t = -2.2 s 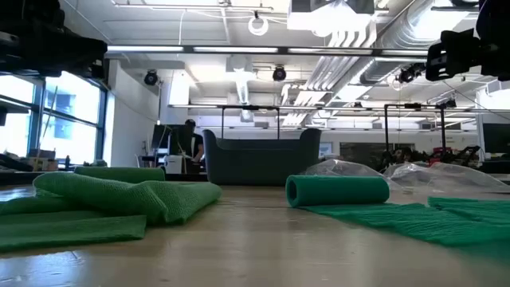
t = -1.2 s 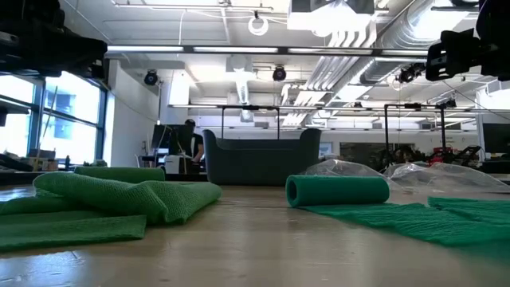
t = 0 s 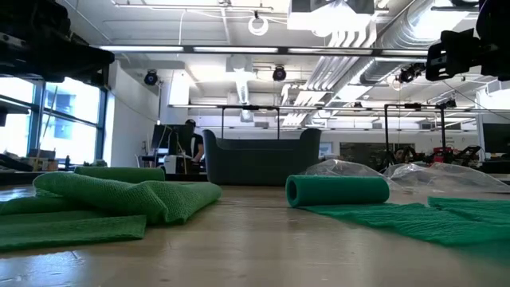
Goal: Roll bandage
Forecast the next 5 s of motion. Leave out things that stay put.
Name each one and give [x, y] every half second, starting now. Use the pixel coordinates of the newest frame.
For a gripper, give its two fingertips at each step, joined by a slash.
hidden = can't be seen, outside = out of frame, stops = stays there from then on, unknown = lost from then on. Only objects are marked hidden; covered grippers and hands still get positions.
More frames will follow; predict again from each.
teal green bandage roll: [398, 210] [398, 210] [398, 210] [398, 210] [398, 210] [398, 210] [398, 210] [398, 210] [395, 211] [383, 212] [360, 180]
left gripper: [113, 54]/[113, 59] [116, 56]/[116, 61] [116, 55]/[116, 60] [116, 55]/[116, 60] [116, 50]/[116, 55] [116, 44]/[116, 49] stops
right gripper: [442, 33]/[442, 37] [441, 33]/[441, 37] [422, 21]/[422, 25] [402, 9]/[403, 12] [398, 54]/[403, 59] [399, 113]/[408, 121] [392, 152]/[404, 164] [371, 162]/[385, 180] [359, 156]/[373, 181] [344, 162]/[355, 176] [337, 100]/[343, 110]

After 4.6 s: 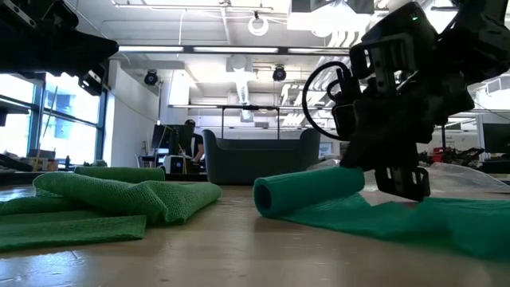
teal green bandage roll: [381, 212] [350, 164] [322, 96] [292, 42] [269, 22] [269, 34] [296, 46] [277, 48] [297, 56] [331, 61] [271, 61]
right gripper: [341, 164]/[351, 175] [333, 68]/[338, 77] outside outside outside outside outside outside outside outside outside

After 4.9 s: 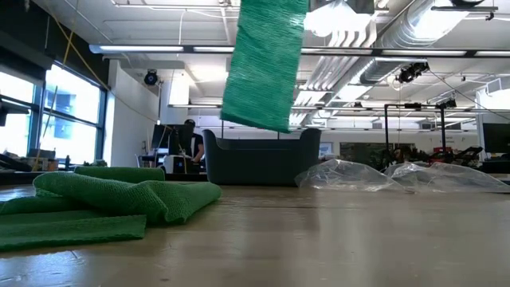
teal green bandage roll: [264, 61] [300, 62] [292, 60] [274, 59] [257, 58] [240, 57] [266, 55] [292, 54] [293, 52] [295, 49] [298, 47]

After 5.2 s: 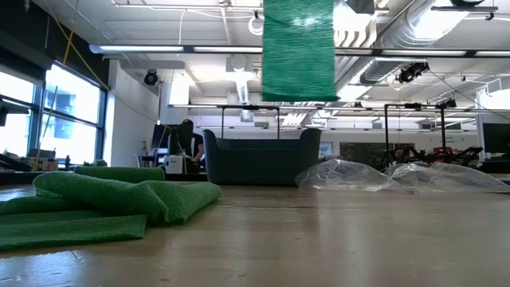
teal green bandage roll: [299, 47] [287, 42] [288, 42] [288, 42] [284, 39] [285, 36] [291, 33] [298, 27] [306, 20] [309, 11] [321, 6]

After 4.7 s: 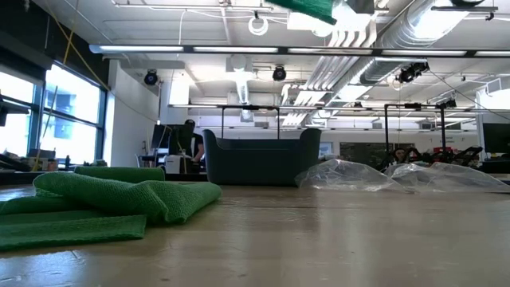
teal green bandage roll: [309, 6] [328, 6] hidden hidden [321, 9] hidden [355, 1] [356, 2] [347, 19] [367, 63] [383, 108]

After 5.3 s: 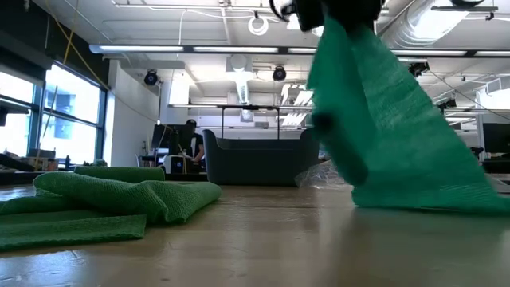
teal green bandage roll: [390, 136] [403, 164] [410, 172] [412, 174] [414, 176] [417, 174] [415, 169] [392, 175] [385, 182] [388, 191] [390, 197]
right gripper: [346, 31]/[351, 32] [380, 101]/[391, 103] [360, 127]/[370, 132] [324, 145]/[331, 151] [299, 164]/[305, 169] [312, 175]/[321, 175] [309, 148]/[316, 152] outside outside outside [269, 44]/[292, 91]

